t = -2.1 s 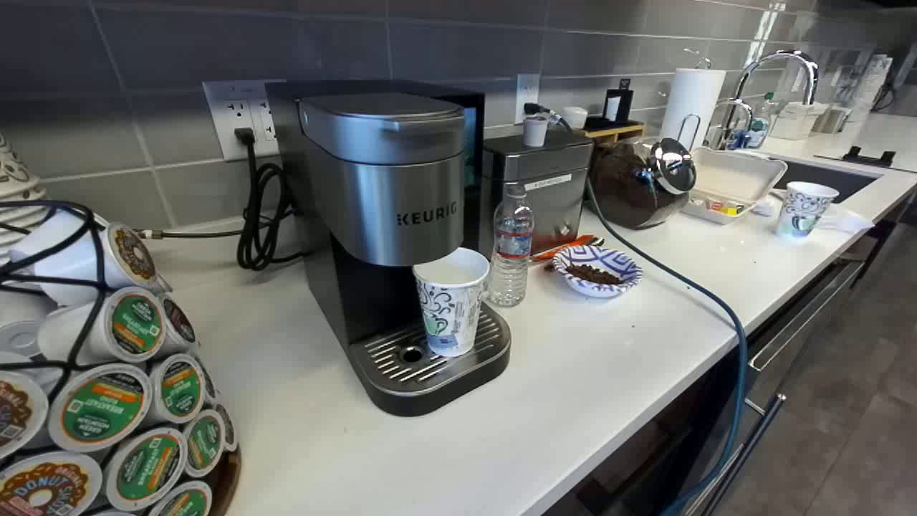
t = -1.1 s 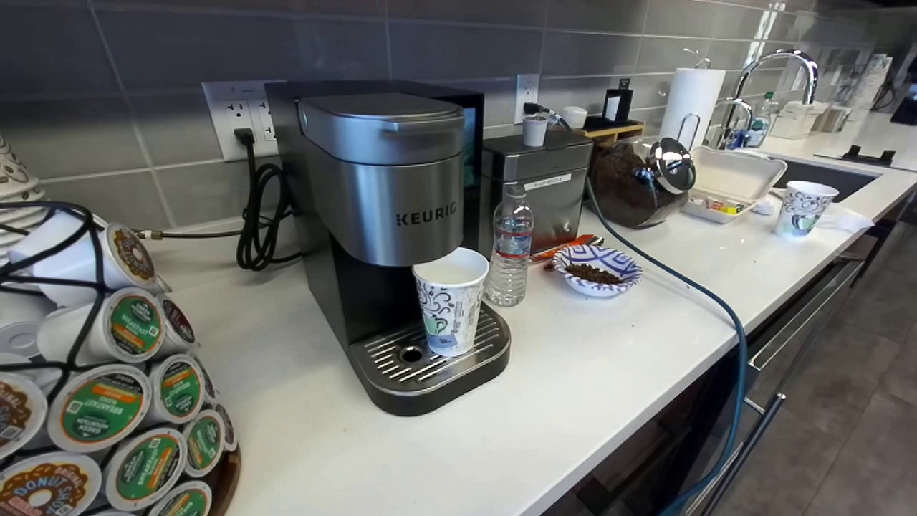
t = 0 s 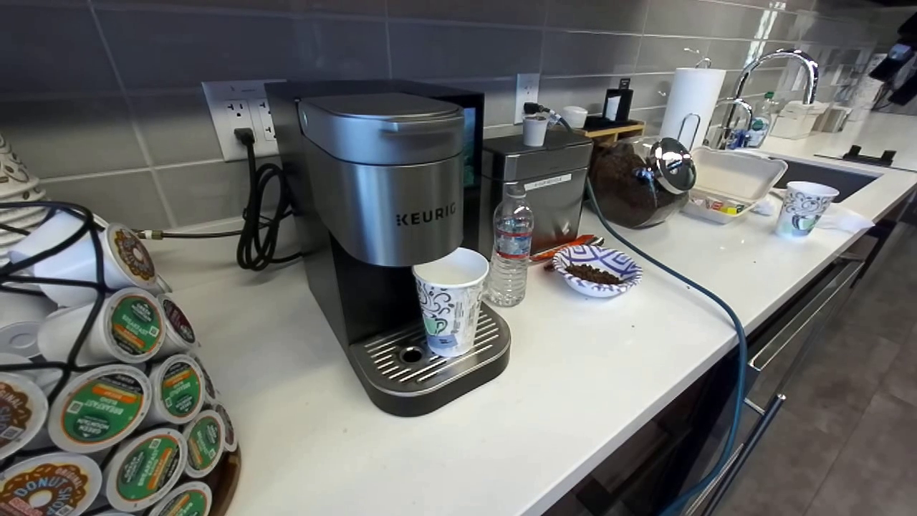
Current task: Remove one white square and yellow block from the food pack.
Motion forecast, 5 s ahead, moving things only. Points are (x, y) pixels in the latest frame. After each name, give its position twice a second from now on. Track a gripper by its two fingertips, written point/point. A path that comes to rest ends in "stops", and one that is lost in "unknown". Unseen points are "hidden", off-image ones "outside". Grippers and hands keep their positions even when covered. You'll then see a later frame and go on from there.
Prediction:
white square packet: (718, 206) (718, 206) (718, 206) (718, 206) (718, 206) (718, 206) (718, 206) (720, 206) (729, 200) (749, 184) (762, 185)
gripper: (895, 105)/(879, 83) (804, 111)/(777, 104) (766, 148)/(739, 153) (768, 161)/(742, 166) (763, 185)/(740, 186) (743, 183)/(716, 182) (732, 193)/(702, 191) (727, 203)/(704, 201) (733, 201)/(721, 200) (755, 179)/(742, 179) (763, 182)/(752, 182)

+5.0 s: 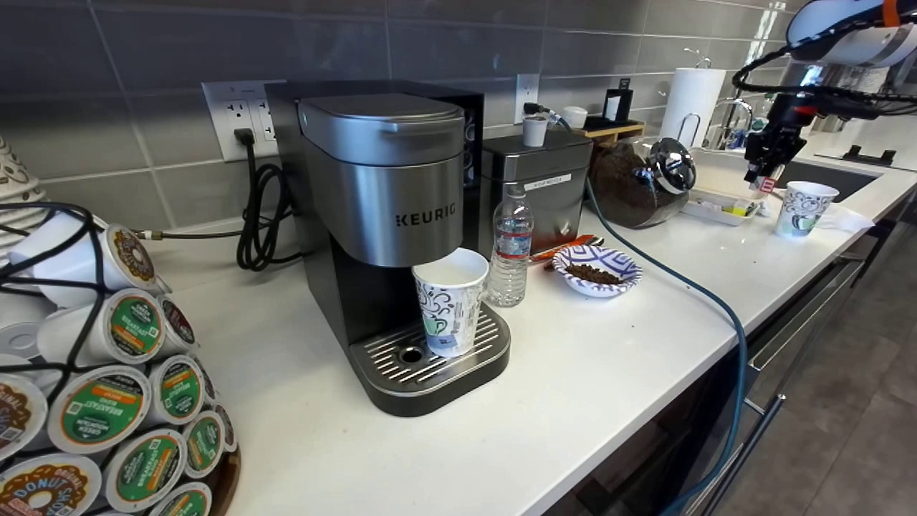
white square packet: (762, 185) (753, 188) (721, 219) (728, 234) (735, 248) (718, 259) stops
gripper: (763, 182)/(752, 182) (748, 184)/(738, 184) (714, 215)/(706, 217) (735, 227)/(727, 230) (729, 242)/(722, 245) (741, 225)/(723, 232) (768, 154)/(746, 160) (760, 158)/(743, 174) (764, 173)/(751, 180) (758, 176)/(741, 183) (758, 182)/(734, 190)

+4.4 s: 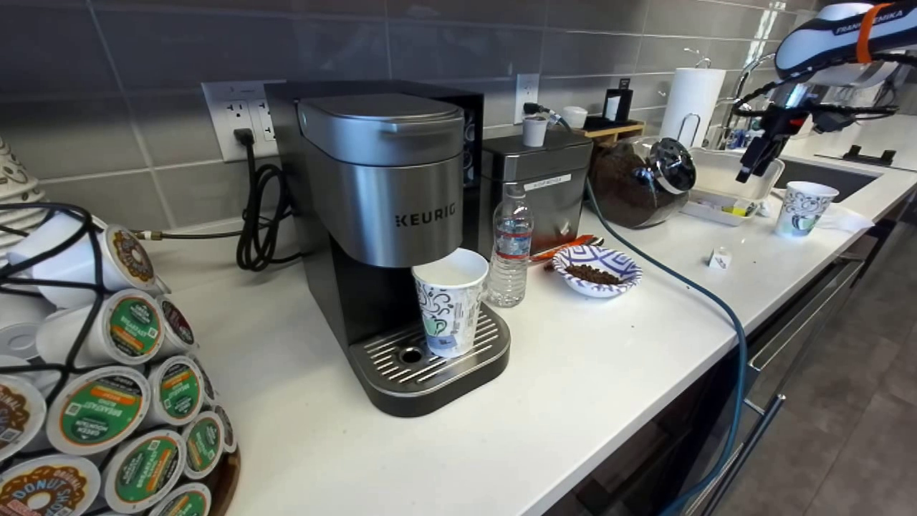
gripper: (759, 175)/(744, 182) (757, 182)/(735, 189) (760, 186)/(735, 194) (757, 197)/(735, 205) (754, 200)/(742, 204) (744, 197)/(744, 197) (750, 193)/(742, 195) (760, 195)/(734, 201) (759, 196)/(728, 201) (755, 204)/(725, 207) (743, 203)/(731, 204)

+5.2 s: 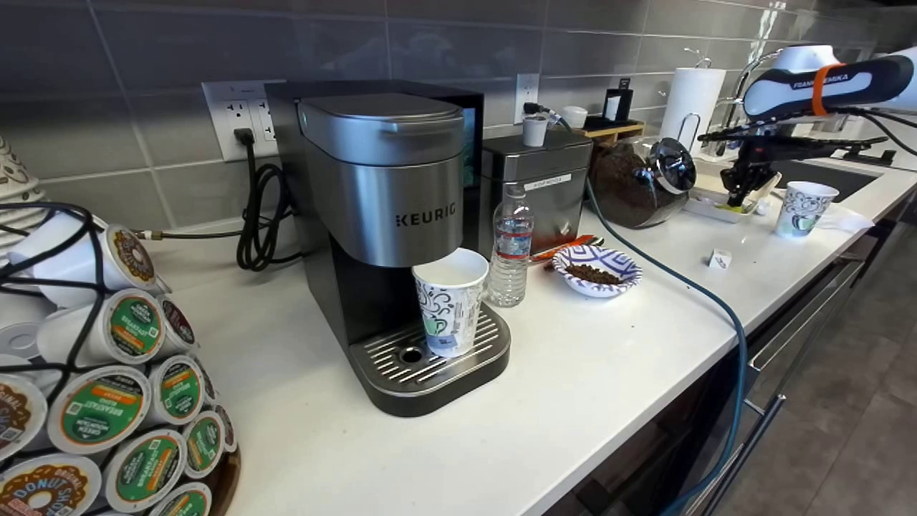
flat yellow block: (732, 201) (734, 203) (734, 205) (732, 207) (732, 208) (732, 208) (729, 205) (737, 206) (749, 201) (758, 187) (777, 178)
gripper: (738, 205)/(734, 205) (742, 204)/(731, 205) (756, 195)/(728, 198) (758, 193)/(725, 196) (756, 195)/(723, 199) (762, 198)/(727, 202) (760, 204)/(726, 208) (751, 210)/(734, 212) (754, 208)/(741, 210) (754, 184)/(743, 186) (783, 184)/(776, 185)

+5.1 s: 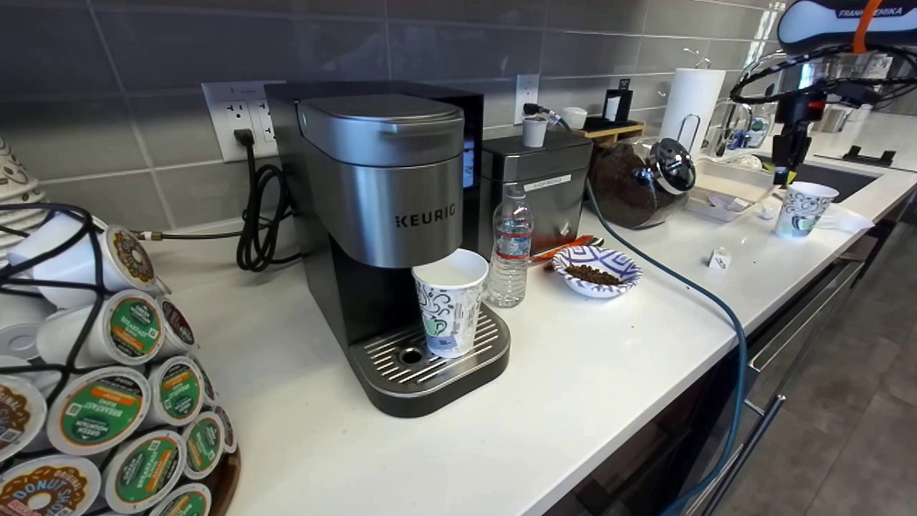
flat yellow block: (785, 178) (778, 170) (767, 171) (732, 179) (731, 187) (735, 190) (743, 206) (748, 225) (751, 232) stops
gripper: (789, 184)/(783, 184) (794, 180)/(794, 178) (778, 184)/(779, 182) (736, 191)/(736, 191) (737, 197)/(734, 198) (741, 202)/(737, 203) (749, 212)/(744, 213) (762, 234)/(759, 237) (760, 219)/(767, 225) (730, 194)/(746, 200) (739, 173)/(743, 175)

